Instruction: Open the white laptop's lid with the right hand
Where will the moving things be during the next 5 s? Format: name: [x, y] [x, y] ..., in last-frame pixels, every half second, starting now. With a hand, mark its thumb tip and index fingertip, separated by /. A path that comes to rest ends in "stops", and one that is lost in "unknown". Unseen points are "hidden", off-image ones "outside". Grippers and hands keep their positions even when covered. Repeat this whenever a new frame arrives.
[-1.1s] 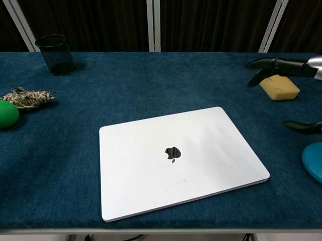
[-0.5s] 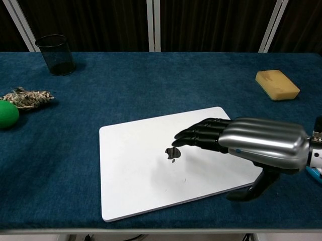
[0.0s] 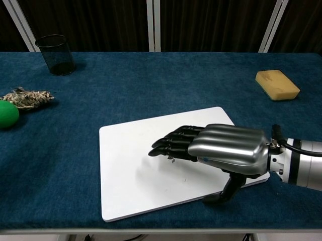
white laptop: [179, 161] [175, 156] [164, 145] [157, 134] [151, 125] [150, 120] [150, 117] [149, 117] [148, 116] [148, 113] [149, 109]
left robot hand: outside outside outside outside [6, 174]/[41, 151] [34, 168]/[71, 151] [52, 160]/[86, 145] [71, 153]/[102, 147] [81, 149]/[110, 147] [85, 146]/[112, 146] [86, 145]/[112, 146]
right robot hand: [203, 200]/[149, 154] [190, 197]/[137, 155] [177, 182]/[124, 142] [164, 159]/[113, 119] [154, 140]/[103, 96] [153, 128]/[102, 83] [152, 123]/[102, 77] [151, 123]/[103, 79] [153, 127]/[109, 87] [160, 125]/[119, 88] [160, 92]/[122, 50]

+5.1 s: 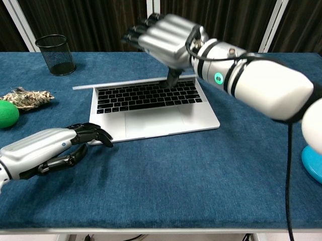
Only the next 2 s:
white laptop: [149, 108] [146, 84] [146, 74] stops
left robot hand: [86, 145]/[112, 146] [85, 145]/[112, 147] [83, 144]/[110, 146] [77, 140]/[105, 142] [65, 130]/[96, 132]
right robot hand: [160, 84]/[122, 40] [165, 40]/[129, 1] [170, 14]/[137, 0] [173, 8]/[141, 0] outside

